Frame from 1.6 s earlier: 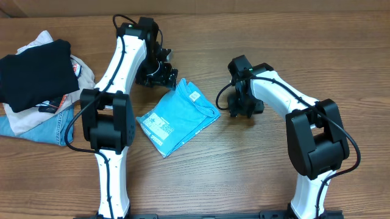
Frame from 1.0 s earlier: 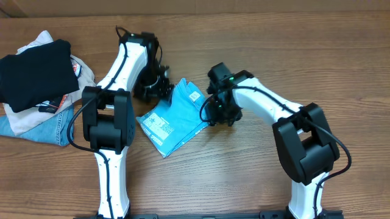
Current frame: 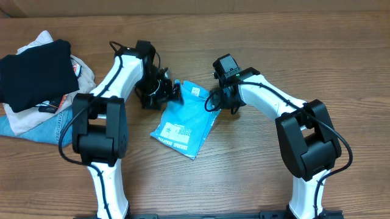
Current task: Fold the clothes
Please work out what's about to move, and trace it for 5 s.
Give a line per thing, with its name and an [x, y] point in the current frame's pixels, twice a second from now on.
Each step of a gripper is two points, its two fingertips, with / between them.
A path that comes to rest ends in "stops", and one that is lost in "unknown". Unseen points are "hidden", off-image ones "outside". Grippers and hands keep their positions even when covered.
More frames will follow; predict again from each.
light blue printed T-shirt: [187, 119] [189, 121] [191, 123] [148, 96] [97, 71] [68, 66] [47, 65] [45, 71] [41, 70] [40, 70] [40, 73]
robot's left gripper: [161, 107]/[183, 102] [166, 93]/[186, 92] [193, 104]/[195, 104] [160, 88]/[162, 88] [84, 58]/[86, 58] [42, 51]/[45, 51] [21, 52]/[23, 51] [3, 58]/[29, 48] outside/[8, 50] outside/[20, 41] outside/[22, 31]
robot's right gripper: [215, 105]/[231, 102] [216, 106]/[233, 103] [221, 109]/[235, 107] [271, 83]/[290, 85] [286, 83]/[306, 87] [286, 84]/[306, 88] [286, 86]/[306, 89] stops

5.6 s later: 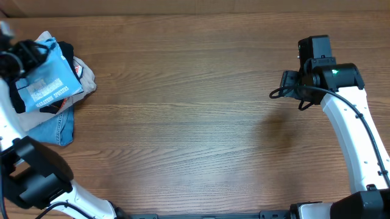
robot's left gripper: [38, 58]/[48, 49] [121, 60]/[147, 56] [136, 83]/[165, 83] [134, 89]/[163, 89] [132, 93]/[166, 104] [110, 111]/[147, 119] [112, 113]/[148, 121] [116, 113]/[151, 121] [120, 114]/[153, 122] [125, 117]/[156, 125] [128, 121]/[158, 129]
robot's right gripper: [285, 88]/[307, 92] [271, 77]/[302, 81] [268, 76]/[299, 81] [270, 93]/[301, 101] [275, 105]/[308, 109] [277, 126]/[310, 130] [277, 127]/[310, 132] [290, 130]/[323, 138] [288, 125]/[319, 127] [277, 124]/[308, 122] [275, 124]/[307, 122]

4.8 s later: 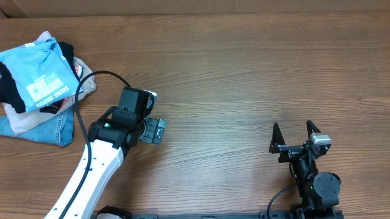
robot's left gripper: [127, 119]/[157, 127] [129, 122]/[158, 130] [128, 121]/[157, 129] [103, 116]/[139, 120] [92, 128]/[130, 129] [104, 123]/[139, 127] [110, 125]/[144, 130] [112, 126]/[145, 132] [112, 126]/[145, 132] [107, 127]/[140, 130] [107, 127]/[140, 130]

